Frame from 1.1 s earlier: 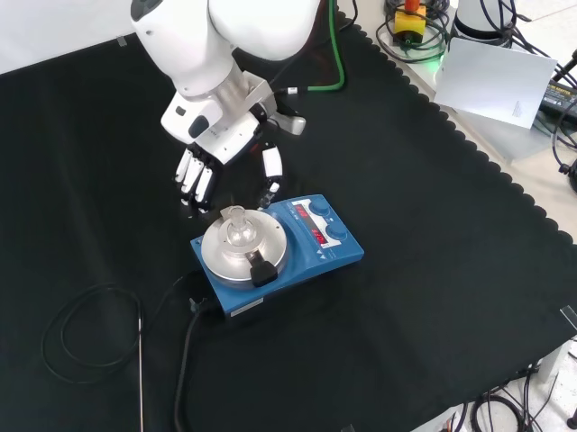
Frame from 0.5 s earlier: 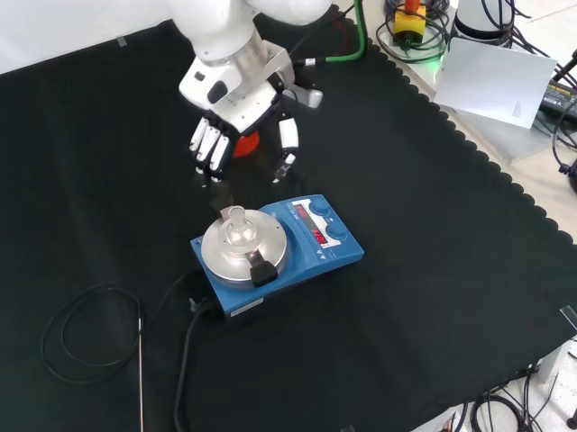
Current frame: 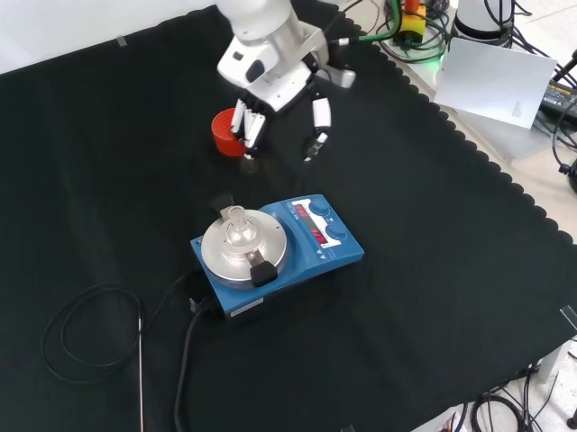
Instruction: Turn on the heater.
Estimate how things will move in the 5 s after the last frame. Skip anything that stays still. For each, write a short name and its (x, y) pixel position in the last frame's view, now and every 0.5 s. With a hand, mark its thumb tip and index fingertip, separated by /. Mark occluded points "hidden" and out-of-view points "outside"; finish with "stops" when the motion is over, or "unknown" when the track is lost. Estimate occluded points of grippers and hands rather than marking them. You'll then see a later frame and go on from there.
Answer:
white five-fingered robot hand: (306, 160)/(251, 158) (333, 151)/(285, 152) (354, 148)/(316, 156) (370, 145)/(330, 154) (364, 150)/(325, 163) (389, 179)/(351, 203) (380, 186)/(340, 220) (374, 185)/(334, 221) (374, 187)/(334, 224) (374, 188)/(334, 226) (373, 190)/(334, 229)

